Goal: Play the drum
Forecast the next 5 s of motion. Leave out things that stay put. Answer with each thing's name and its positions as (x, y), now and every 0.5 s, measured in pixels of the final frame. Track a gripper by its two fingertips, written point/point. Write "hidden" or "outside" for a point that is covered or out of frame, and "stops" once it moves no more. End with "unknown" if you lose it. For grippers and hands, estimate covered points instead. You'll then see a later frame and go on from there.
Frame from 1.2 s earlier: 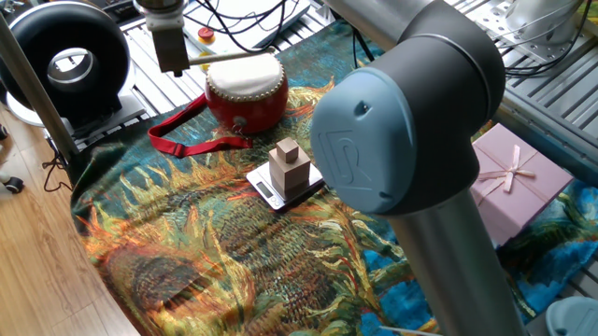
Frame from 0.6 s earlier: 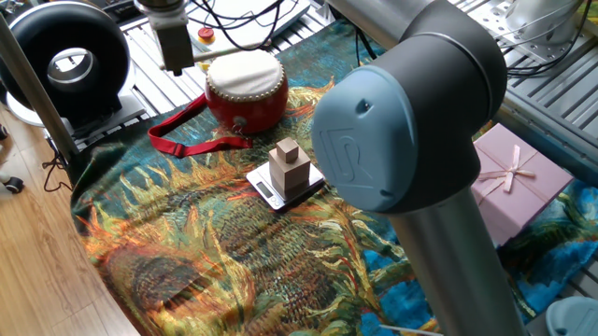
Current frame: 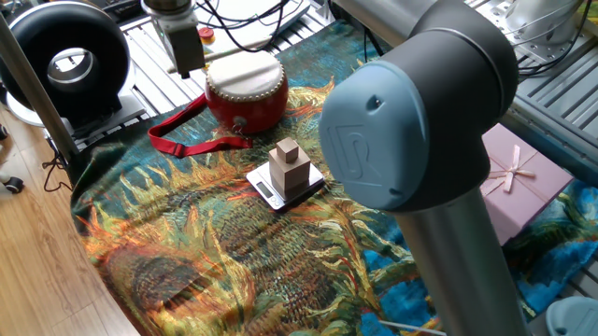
wooden drumstick: (216, 57) (221, 60) (225, 64) (226, 67) stops
gripper: (182, 75)/(181, 73) (187, 79)/(185, 76) (188, 84)/(187, 82) (189, 87)/(188, 85) (189, 90)/(188, 88) (190, 94)/(187, 87) (193, 102)/(184, 80) (196, 103)/(183, 74) (194, 92)/(184, 67) (199, 80)/(198, 57) (204, 69)/(210, 54)

